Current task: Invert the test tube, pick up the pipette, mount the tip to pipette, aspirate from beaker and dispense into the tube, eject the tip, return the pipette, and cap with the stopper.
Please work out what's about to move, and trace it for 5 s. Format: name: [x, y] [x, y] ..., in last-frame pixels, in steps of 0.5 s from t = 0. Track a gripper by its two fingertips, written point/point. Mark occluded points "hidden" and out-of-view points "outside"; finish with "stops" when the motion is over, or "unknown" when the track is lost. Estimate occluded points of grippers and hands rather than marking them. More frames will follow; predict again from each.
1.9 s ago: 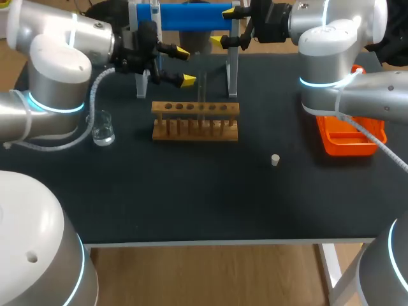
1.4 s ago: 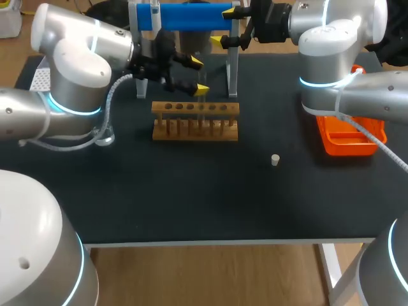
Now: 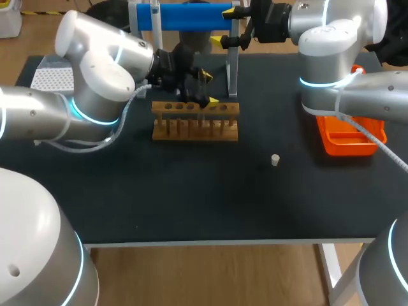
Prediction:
robot's right gripper: [210, 39]/[220, 17] [210, 39]/[220, 17] [210, 39]/[220, 17] [210, 39]/[220, 17] [210, 39]/[220, 17] [241, 56]/[251, 33] [285, 93]/[294, 68] [301, 133]/[309, 108] [298, 158]/[307, 133] [290, 172]/[300, 148] [279, 175]/[290, 153]

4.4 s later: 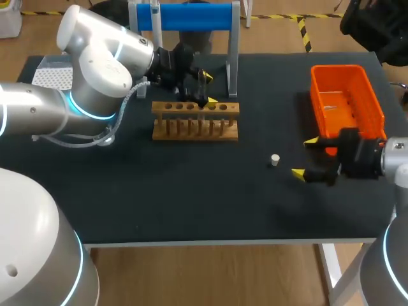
small white stopper: [275, 160] [275, 160] [275, 160] [275, 160] [275, 160] [275, 160] [275, 160] [275, 160] [275, 159] [273, 154] [271, 139]
robot's right gripper: [292, 171]/[302, 146] [281, 175]/[292, 152] [273, 175]/[285, 153] [269, 171]/[281, 151] [269, 166]/[278, 154] [268, 164]/[276, 153] [267, 163]/[275, 154] [268, 163]/[274, 154] [269, 162]/[273, 156] [268, 155]/[271, 152] [267, 130]/[270, 126]

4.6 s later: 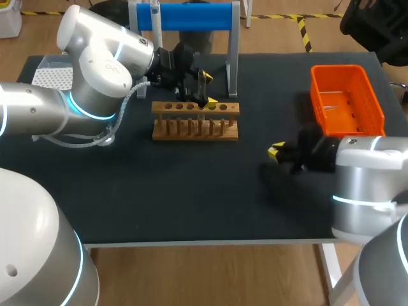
small white stopper: [273, 152] [271, 136] [269, 119] [268, 108] [264, 102] [250, 86] [235, 75] [220, 69] [214, 69] [207, 68] [205, 69]
robot's right gripper: [268, 152]/[271, 149] [266, 123]/[268, 120] [263, 110]/[265, 106] [264, 109]/[266, 105] [261, 105]/[262, 101] [247, 86]/[248, 82] [231, 75]/[232, 71] [216, 69]/[217, 65] [207, 67]/[207, 63] [202, 68]/[203, 64] [201, 69]/[201, 66]

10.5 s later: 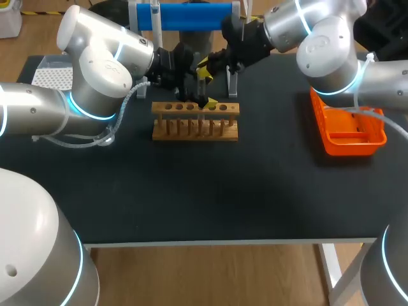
robot's right gripper: [196, 74]/[197, 70] [198, 78]/[200, 66] [207, 82]/[208, 60] [206, 75]/[207, 59] [200, 66]/[200, 66] [198, 66]/[198, 66] [195, 67]/[195, 67] [194, 69]/[194, 69] [194, 66]/[194, 66] [202, 67]/[201, 53] [232, 76]/[233, 52]

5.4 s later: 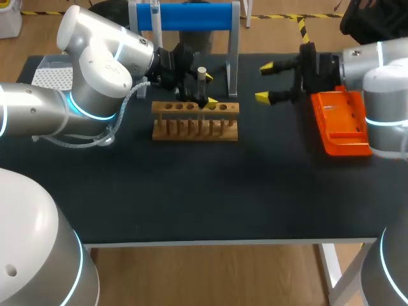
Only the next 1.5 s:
robot's left gripper: [212, 81]/[217, 102] [212, 81]/[217, 102] [206, 83]/[211, 103] [189, 85]/[197, 105]

